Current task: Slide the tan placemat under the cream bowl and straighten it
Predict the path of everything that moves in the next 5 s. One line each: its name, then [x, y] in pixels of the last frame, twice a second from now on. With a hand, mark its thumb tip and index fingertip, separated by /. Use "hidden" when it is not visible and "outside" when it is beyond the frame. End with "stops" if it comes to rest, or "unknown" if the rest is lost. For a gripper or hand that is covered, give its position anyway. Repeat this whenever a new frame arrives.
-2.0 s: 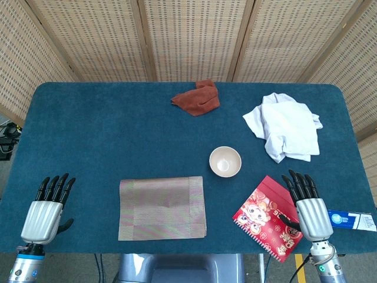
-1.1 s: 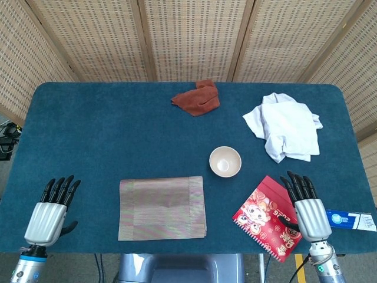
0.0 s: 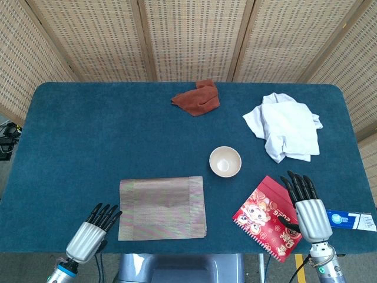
tan placemat: [163, 208] [163, 208] [163, 208] [163, 207] [163, 208] [163, 207] [163, 207] [163, 207] [164, 203] [165, 192] [164, 181]
left hand: [107, 241]/[122, 212] [115, 241]/[131, 213] [123, 239]/[140, 213] [123, 236]/[138, 211] [124, 232]/[135, 211] [129, 222]/[133, 217] [128, 222]/[131, 217] [129, 211]/[132, 206] [135, 181]/[138, 175] [139, 143]/[142, 138] [136, 128]/[141, 112]
right hand: [279, 216]/[281, 177] [280, 216]/[283, 176] [281, 215]/[285, 175] [281, 215]/[285, 175] [281, 215]/[284, 175] [279, 216]/[283, 176] [279, 217]/[281, 176] [279, 217]/[282, 176] [285, 212]/[290, 171] [291, 206]/[297, 167] [292, 204]/[297, 166]

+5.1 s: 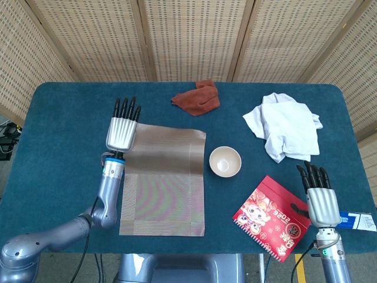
left hand: [135, 126]/[140, 107] [120, 143]/[124, 113] [86, 179]/[86, 145] [65, 200]/[59, 165] [63, 199]/[54, 165] [63, 199]/[55, 164] stops
right hand: [292, 204]/[297, 166] [288, 208]/[291, 169] [278, 217]/[276, 180] [257, 237]/[246, 210] [226, 247]/[215, 224] [210, 246]/[197, 220] [206, 239]/[195, 213] [202, 233]/[193, 212] [200, 234]/[195, 222] [199, 233]/[197, 225] [200, 232]/[198, 224]

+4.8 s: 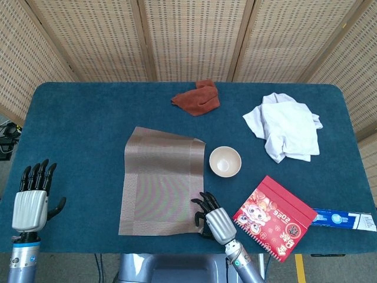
tan placemat: [164, 183] [164, 182] [172, 177] [180, 163] [187, 165] [206, 170] [217, 173] [222, 177] [227, 185] [230, 189] [230, 189]
cream bowl: [225, 162] [225, 162] [225, 162] [232, 158] [237, 156] [248, 153] [255, 153] [254, 155] stops
left hand: [65, 198]/[56, 163] [65, 198]/[55, 163] [66, 198]/[57, 163] [68, 197]/[59, 163] [68, 198]/[60, 164] [69, 199]/[61, 164] [69, 200]/[62, 165] [70, 200]/[63, 166] [77, 201]/[71, 166] [104, 195]/[109, 160] [142, 182]/[154, 156]
right hand: [199, 233]/[197, 226] [201, 230]/[200, 222] [216, 204]/[216, 198] [234, 175]/[237, 172] [245, 169]/[248, 168] [267, 161]/[270, 160] [284, 163]/[288, 146] [299, 171]/[312, 142] [306, 180]/[323, 148] [312, 182]/[331, 150] [317, 180]/[339, 148]

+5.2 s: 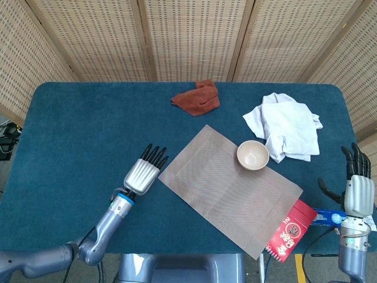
tan placemat: [230, 189] [230, 189] [230, 189] [230, 189] [230, 189] [226, 189] [204, 190] [195, 195] [195, 200] [194, 203] [194, 204]
cream bowl: [253, 155] [253, 155] [253, 155] [253, 155] [252, 155] [247, 155] [224, 155] [208, 156] [200, 159] [196, 161] [194, 162]
left hand: [157, 177]/[168, 157] [164, 175]/[174, 159] [168, 173]/[176, 160] [171, 172]/[177, 165] [171, 172]/[175, 167] [167, 172]/[170, 167] [145, 176]/[149, 171] [136, 196]/[139, 191] [139, 218]/[143, 213] [141, 229]/[145, 224] [134, 230]/[146, 217]
right hand: [319, 179]/[342, 147] [322, 177]/[346, 146] [321, 177]/[345, 146] [320, 178]/[344, 146] [319, 178]/[342, 147] [318, 179]/[341, 147] [313, 181]/[335, 148] [310, 182]/[332, 149] [310, 183]/[331, 150] stops

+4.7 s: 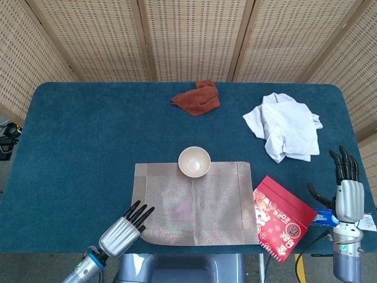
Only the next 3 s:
cream bowl: [194, 162] [194, 162] [194, 162] [194, 162] [194, 162] [191, 171] [186, 192]
left hand: [141, 232]/[145, 227] [130, 229]/[147, 211] [143, 200]/[159, 176] [175, 180]/[186, 164] [192, 172]/[197, 166] [186, 178]/[190, 173] [177, 200]/[182, 194]
right hand: [309, 183]/[330, 150] [307, 184]/[327, 151] [305, 185]/[323, 152] [307, 183]/[327, 150] [310, 182]/[330, 149] [307, 184]/[327, 151] [302, 188]/[320, 154]

